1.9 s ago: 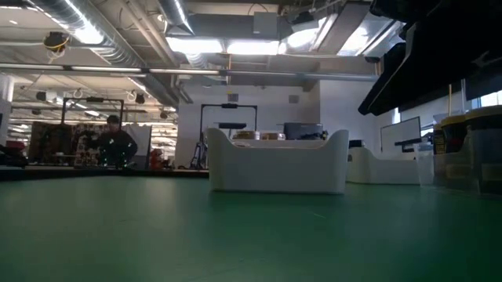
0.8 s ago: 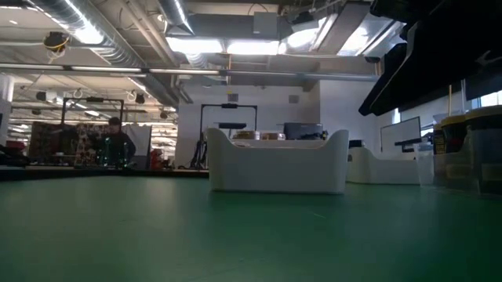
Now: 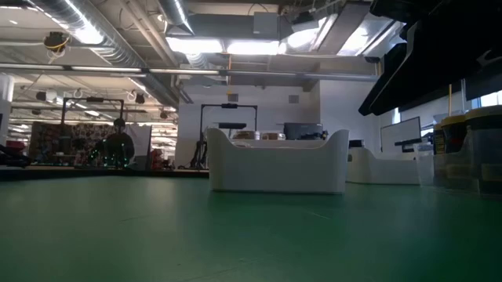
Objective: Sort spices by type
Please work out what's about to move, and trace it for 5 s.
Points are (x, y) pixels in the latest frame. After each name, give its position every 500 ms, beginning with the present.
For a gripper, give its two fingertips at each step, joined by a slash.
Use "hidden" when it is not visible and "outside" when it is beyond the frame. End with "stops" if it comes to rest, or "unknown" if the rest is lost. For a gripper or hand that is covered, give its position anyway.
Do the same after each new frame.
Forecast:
dark seasoning can with yellow lid: hidden hidden (74, 102) (235, 128) (269, 136) (244, 137) (223, 136) (223, 136) (225, 137) (256, 111) (327, 71)
robot's left gripper: outside outside (119, 97)/(102, 87) (256, 112)/(266, 115) (288, 119)/(305, 108) (261, 106)/(276, 87) (207, 114)/(201, 107) (193, 130)/(188, 131) (195, 140)/(191, 147) stops
robot's right gripper: (370, 114)/(360, 115) (367, 110)/(358, 113) (359, 105)/(353, 109) (341, 105)/(343, 107) (338, 109)/(340, 110) (322, 57)/(313, 81) (264, 36)/(265, 75) (211, 23)/(221, 69) (194, 115)/(208, 135) (206, 117)/(213, 126) (328, 34)/(326, 44)

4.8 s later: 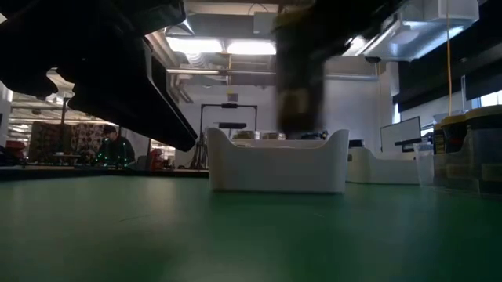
dark seasoning can with yellow lid: (299, 70) (368, 72) (411, 86) (413, 121) (419, 121) (427, 109) (436, 88) (446, 82) (457, 74) (447, 79) (429, 101)
robot's right gripper: (270, 61)/(271, 71) (379, 42)/(381, 45) (391, 93)/(399, 88) (392, 121)/(399, 113) (402, 124)/(408, 116) (411, 122)/(416, 113) (423, 89)/(428, 82) (432, 87)/(437, 82) (451, 68)/(456, 72) (432, 76)/(440, 76) (413, 99)/(420, 96)

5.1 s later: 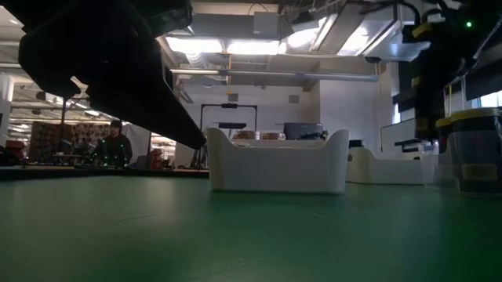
dark seasoning can with yellow lid: (428, 107) (435, 126) (444, 146) (449, 154) stops
robot's left gripper: (200, 140)/(200, 145) (202, 140)/(202, 146) (202, 140)/(202, 146) (193, 100)/(181, 97) outside outside outside stops
robot's right gripper: (414, 105)/(422, 101) (429, 130)/(437, 125) (425, 135)/(436, 128) (393, 90)/(401, 95) (359, 48)/(357, 68) (345, 100)/(344, 107) (331, 103)/(329, 100) (327, 110)/(325, 110) stops

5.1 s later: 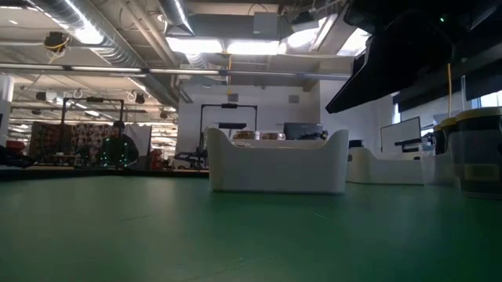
oregano jar with black cap: hidden hidden hidden (114, 132) (133, 132) (162, 136) (162, 136) (162, 136) (162, 136) (187, 126) (245, 72)
robot's left gripper: outside outside outside (117, 111)/(97, 98) (128, 111)/(105, 91) (128, 72)/(100, 44) (40, 104)/outside (57, 150)/(37, 155) (105, 168)/(95, 172) (117, 165)/(105, 169) (118, 166)/(108, 170)
robot's right gripper: (329, 111)/(326, 112) (329, 111)/(326, 112) (317, 86)/(313, 98) (298, 90)/(290, 107) (298, 96)/(291, 112) (287, 72)/(282, 96) (251, 6)/(250, 47) (144, 33)/(175, 79) (135, 104)/(170, 123) (150, 109)/(168, 113) (214, 33)/(219, 43)

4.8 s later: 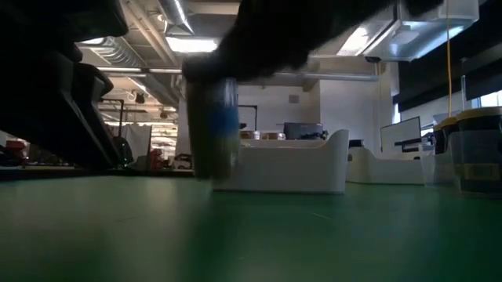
oregano jar with black cap: (212, 115) (283, 23) (324, 60) (346, 102) (358, 110) (364, 136) (368, 155) (366, 159) stops
robot's left gripper: (116, 166)/(106, 170) (122, 166)/(113, 170) (134, 159)/(129, 162) (139, 159)/(134, 163) (141, 158)/(137, 162) (143, 158)/(139, 161) (158, 159)/(159, 161) (164, 120)/(164, 119) (153, 64)/(153, 64) (137, 26)/(137, 26) (145, 59)/(145, 59)
robot's right gripper: (186, 89)/(196, 91) outside/(264, 3) (312, 45)/(322, 45) (331, 92)/(341, 89) (351, 97)/(364, 92) (356, 125)/(369, 125) (353, 143)/(370, 142) (332, 112)/(348, 122) (349, 69)/(349, 71) (391, 36)/(390, 37) (401, 49)/(400, 49)

